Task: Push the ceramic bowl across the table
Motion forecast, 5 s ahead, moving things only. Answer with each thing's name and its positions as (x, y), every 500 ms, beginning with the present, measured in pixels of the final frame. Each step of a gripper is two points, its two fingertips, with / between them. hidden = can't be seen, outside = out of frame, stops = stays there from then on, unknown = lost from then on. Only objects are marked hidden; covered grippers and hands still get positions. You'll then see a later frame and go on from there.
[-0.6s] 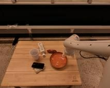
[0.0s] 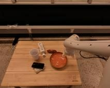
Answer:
orange ceramic bowl: (59, 60) (59, 60) (59, 60) (59, 60) (59, 60) (59, 60) (59, 60) (59, 60) (58, 60) (56, 60) (53, 59)
robot's right gripper: (63, 56)/(74, 57) (63, 56)/(74, 57) (63, 56)/(74, 57) (63, 56)/(74, 57) (62, 57)/(73, 58) (61, 58)/(71, 59) (61, 60)/(71, 61) (60, 61)/(69, 62) (58, 61)/(67, 62) (55, 61)/(64, 62) (53, 61)/(62, 62)

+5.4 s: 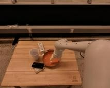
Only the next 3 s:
orange ceramic bowl: (51, 59) (48, 58) (46, 57) (43, 57) (41, 56) (40, 56) (40, 56)
translucent plastic cup: (35, 54) (35, 54) (33, 54) (31, 53) (30, 52) (29, 52) (28, 52)
white tube: (42, 49) (41, 48) (41, 48) (41, 47) stops
robot's right gripper: (50, 61)/(60, 61) (48, 60)/(57, 60) (45, 59)/(55, 59) (42, 59)/(52, 59) (40, 59)/(50, 59) (38, 59)/(48, 58) (40, 58)/(50, 57)

